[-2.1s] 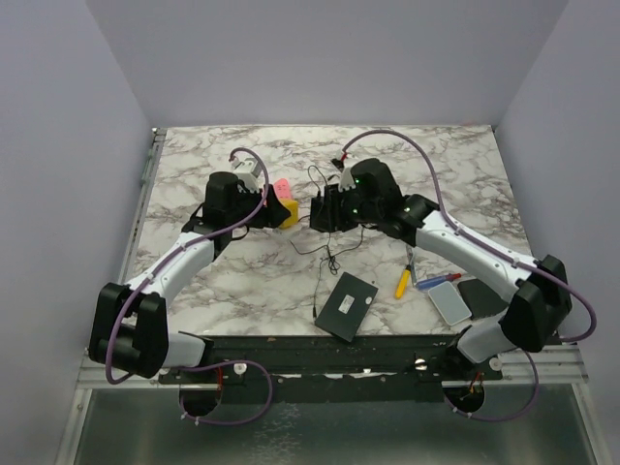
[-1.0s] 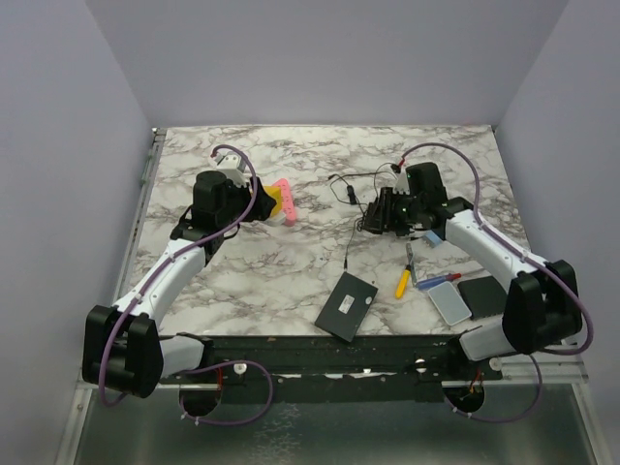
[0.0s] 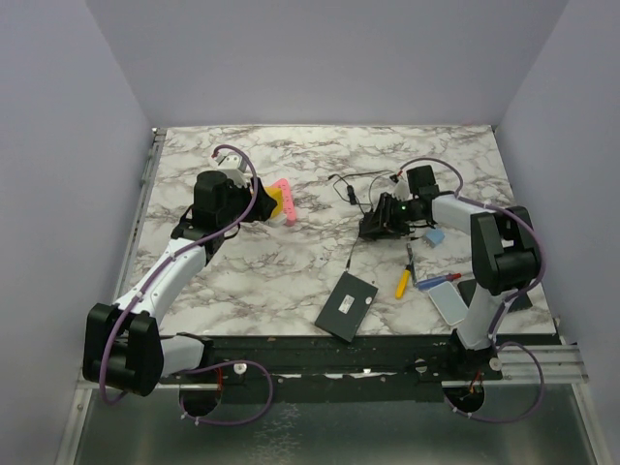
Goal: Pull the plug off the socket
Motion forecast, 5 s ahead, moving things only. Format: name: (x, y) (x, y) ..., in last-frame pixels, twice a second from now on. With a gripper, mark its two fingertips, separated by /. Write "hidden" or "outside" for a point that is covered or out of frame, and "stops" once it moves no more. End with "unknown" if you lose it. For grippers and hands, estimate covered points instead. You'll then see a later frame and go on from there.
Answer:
yellow cube socket: (270, 200) (273, 201) (276, 201) (294, 201) (305, 206) (320, 219) (327, 227) (324, 227) (327, 231) (327, 235) (327, 238)
white plug: (274, 219) (277, 220) (280, 221) (297, 220) (309, 227) (322, 243) (328, 251) (325, 250) (326, 255) (325, 260) (324, 263)
robot's left gripper: (257, 201)/(275, 202) (259, 201)/(276, 202) (263, 201)/(280, 202) (283, 199)/(296, 203) (296, 202)/(306, 210) (318, 216)/(324, 229) (321, 220)/(325, 234) (318, 221)/(323, 233) (321, 223)/(325, 236) (323, 227)/(326, 241) (320, 218)/(326, 237)
robot's right gripper: (364, 232)/(370, 235) (369, 227)/(384, 231) (376, 214)/(392, 215) (346, 217)/(359, 213) (330, 219)/(336, 211) (334, 228)/(337, 214) (337, 235)/(336, 217) (331, 235)/(330, 218) (327, 238)/(328, 219) (329, 245)/(326, 229) (329, 249)/(327, 234)

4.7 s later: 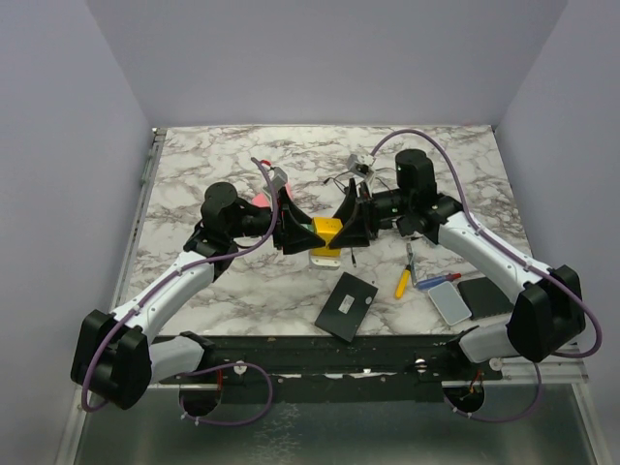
yellow cube socket: (327, 236) (327, 239) (331, 237) (337, 231) stops
white plug: (325, 262) (324, 263) (327, 261) (332, 255) (333, 254) (333, 254) (335, 255) (336, 258) (336, 256) (334, 251) (337, 256)
robot's left gripper: (323, 227)/(326, 240) (316, 212)/(324, 232) (301, 199)/(311, 221) (301, 204)/(310, 223) (307, 213)/(312, 226) (315, 223)/(317, 228) stops
robot's right gripper: (329, 244)/(326, 229) (328, 248)/(326, 233) (331, 243)/(332, 228) (339, 240)/(338, 224) (339, 236)/(338, 220) (338, 237)/(338, 222) (339, 238)/(338, 222) (341, 240)/(339, 224) (340, 236)/(341, 221) (339, 231)/(343, 216) (342, 238)/(341, 222)

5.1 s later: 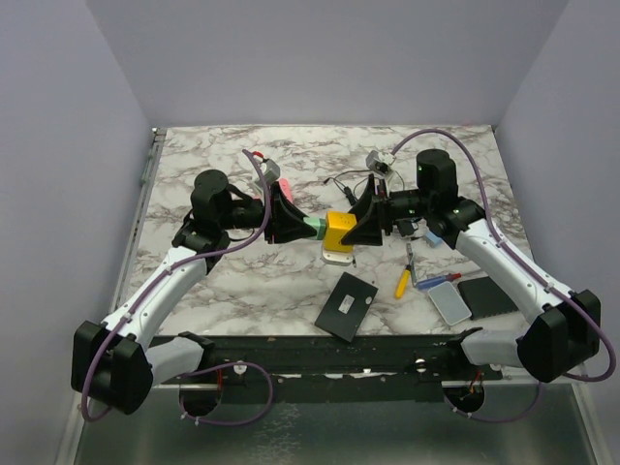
yellow cube socket: (340, 232) (340, 232) (337, 228) (337, 227) (339, 229) (340, 229) (339, 227) (340, 227) (344, 228) (358, 217) (382, 199)
green plug: (315, 228) (314, 229) (311, 224) (311, 224) (311, 226) (310, 227) (309, 224) (309, 224) (308, 222) (307, 212) (334, 227)
white plug: (338, 257) (338, 257) (334, 252) (334, 252) (337, 254) (339, 255) (337, 252) (338, 252) (341, 252) (351, 240) (366, 218)
robot's left gripper: (315, 223)/(316, 229) (314, 224)/(315, 230) (312, 221)/(314, 226) (311, 221)/(313, 226) (312, 223)/(313, 229) (312, 223)/(313, 228) (311, 221)/(313, 227) (310, 220)/(312, 225) (310, 220)/(312, 226) (303, 206)/(306, 211) (332, 224)/(338, 226)
robot's right gripper: (342, 239)/(341, 222) (342, 238)/(342, 221) (339, 232)/(342, 217) (339, 233)/(340, 218) (342, 238)/(341, 222) (342, 236)/(342, 220) (341, 233)/(343, 218) (341, 232)/(344, 217) (344, 235)/(344, 219) (352, 222)/(363, 207) (375, 204)/(393, 192)

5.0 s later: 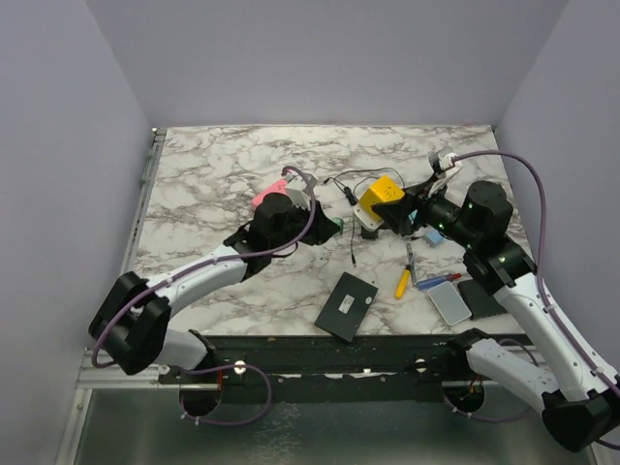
yellow cube socket: (382, 199) (386, 201) (390, 203) (393, 202) (390, 200) (376, 199) (363, 199) (364, 191) (364, 193) (363, 195) (358, 200)
green plug: (334, 227) (350, 237) (358, 244) stops
white plug: (366, 218) (369, 219) (372, 219) (376, 218) (372, 216) (359, 214) (349, 217) (345, 207) (343, 209) (341, 211) (337, 215)
robot's left gripper: (333, 225)/(339, 227) (354, 243)/(360, 244) (357, 243)/(365, 244) (343, 232)/(369, 240) (312, 179)/(339, 185) (329, 193)/(345, 207) (333, 197)/(346, 213) (335, 200)/(346, 216) (336, 202)/(345, 217) (336, 202)/(345, 217) (342, 210)/(345, 222)
robot's right gripper: (375, 204)/(393, 192) (380, 208)/(398, 198) (382, 207)/(402, 197) (385, 208)/(405, 200) (385, 206)/(406, 202) (371, 200)/(386, 193) (360, 202)/(372, 194) (361, 196)/(370, 185) (361, 199)/(367, 190) (363, 199)/(367, 190) (359, 203)/(363, 194)

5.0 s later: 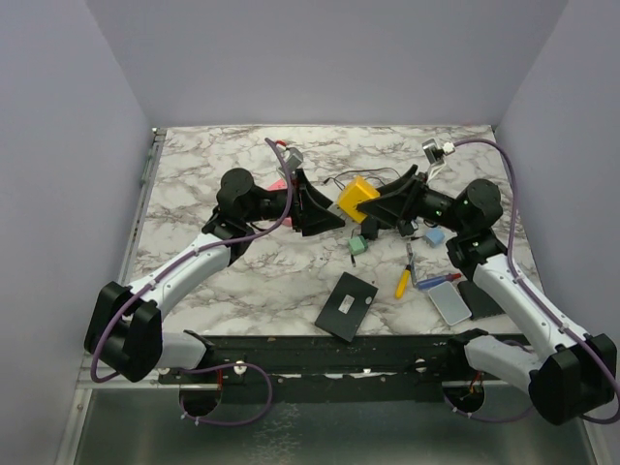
robot's left gripper: (342, 209)/(345, 222) (346, 217)/(347, 222) (346, 220)/(347, 222) (345, 222)/(346, 224) (345, 222)/(345, 225) (345, 220)/(345, 222) (345, 221)/(346, 223) (342, 222)/(343, 224) (343, 220)/(343, 222) stops

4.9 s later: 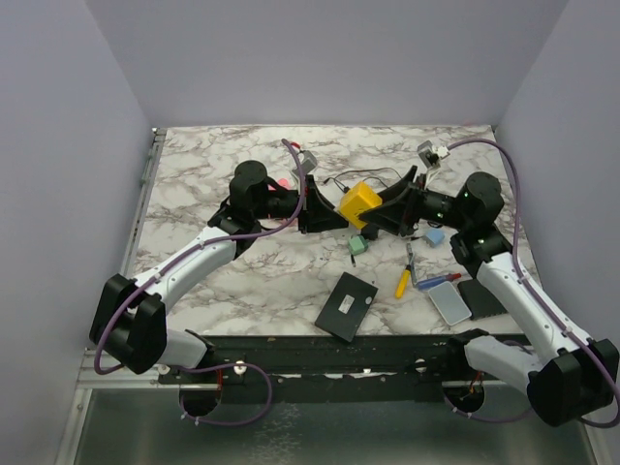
yellow cube socket: (360, 204) (361, 206) (361, 208) (361, 209) (358, 209) (358, 208) (360, 208) (366, 201) (374, 193) (382, 184) (395, 184)
white plug: (338, 217) (338, 218) (338, 220) (338, 220) (335, 221) (335, 220) (337, 220) (337, 219) (338, 217) (338, 216) (357, 245)
robot's left gripper: (346, 217)/(346, 220) (345, 218)/(346, 220) (346, 219)/(346, 222) (346, 221)/(346, 223) (344, 222)/(345, 225) (344, 221)/(344, 223) (344, 221)/(345, 224) (344, 219)/(344, 222) (338, 221)/(339, 223) (340, 219)/(342, 220) (358, 240)/(360, 241)
robot's right gripper: (362, 213)/(366, 200) (362, 211)/(367, 200) (363, 217)/(366, 202) (364, 220)/(367, 204) (361, 217)/(364, 204) (361, 217)/(365, 203) (363, 217)/(367, 203) (367, 213)/(371, 199) (373, 207)/(376, 189) (379, 193)/(391, 181) (389, 192)/(406, 181)

